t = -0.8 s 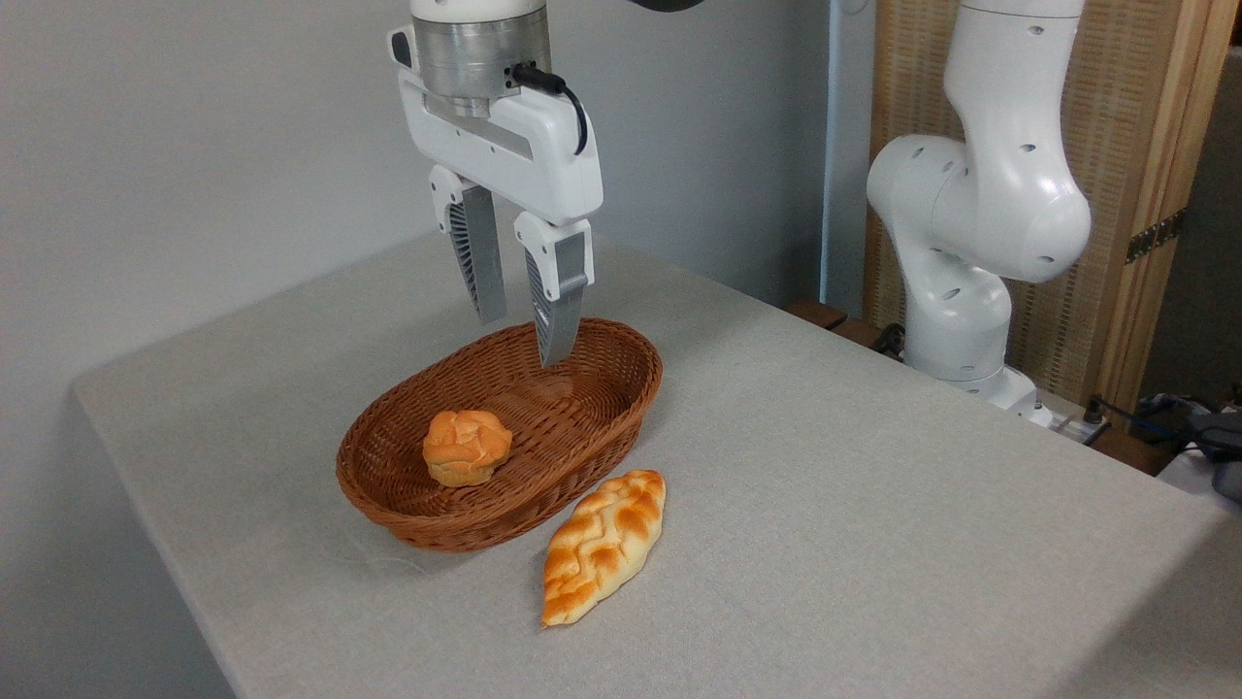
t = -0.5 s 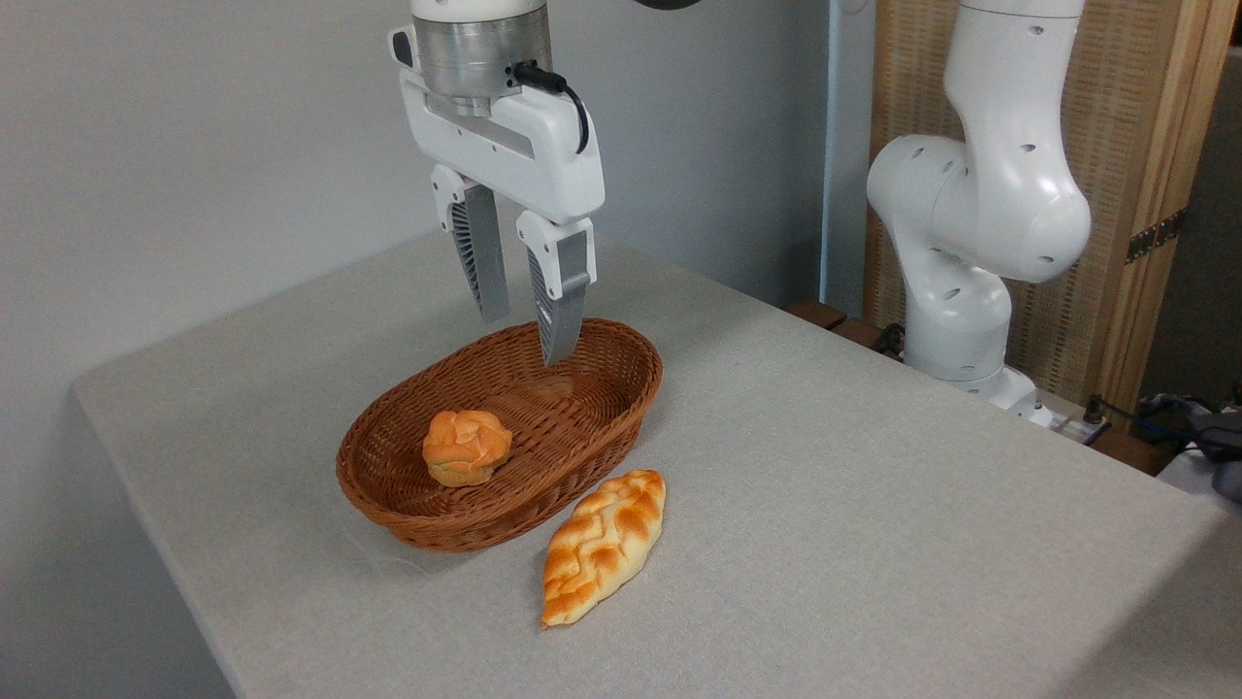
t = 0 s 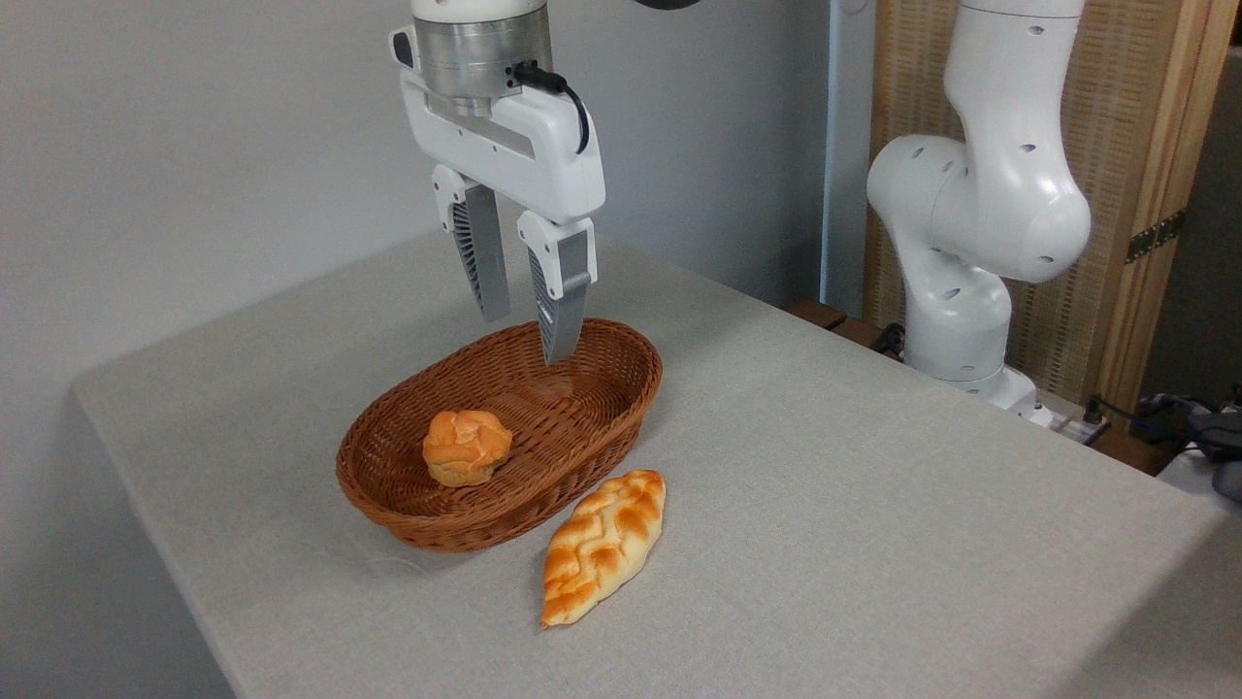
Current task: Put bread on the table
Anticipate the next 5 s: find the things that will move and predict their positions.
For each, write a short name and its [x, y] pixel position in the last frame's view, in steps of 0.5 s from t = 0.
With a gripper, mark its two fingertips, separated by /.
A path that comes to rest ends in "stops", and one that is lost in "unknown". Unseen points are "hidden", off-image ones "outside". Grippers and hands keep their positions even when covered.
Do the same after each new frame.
round orange bread bun: [466, 447] [466, 447] [467, 447] [467, 448] [468, 449] [469, 449] [464, 437] [456, 417] [487, 415] [571, 448] [644, 522]
robot gripper: [495, 322]/[553, 365] [497, 330]/[549, 371] [475, 371]/[519, 410] [453, 413]/[489, 449] [446, 434]/[477, 468] [447, 442]/[476, 473] [442, 429]/[469, 459] [433, 404]/[459, 432] [460, 398]/[489, 426] [536, 432]/[575, 462] [587, 469]/[634, 501]

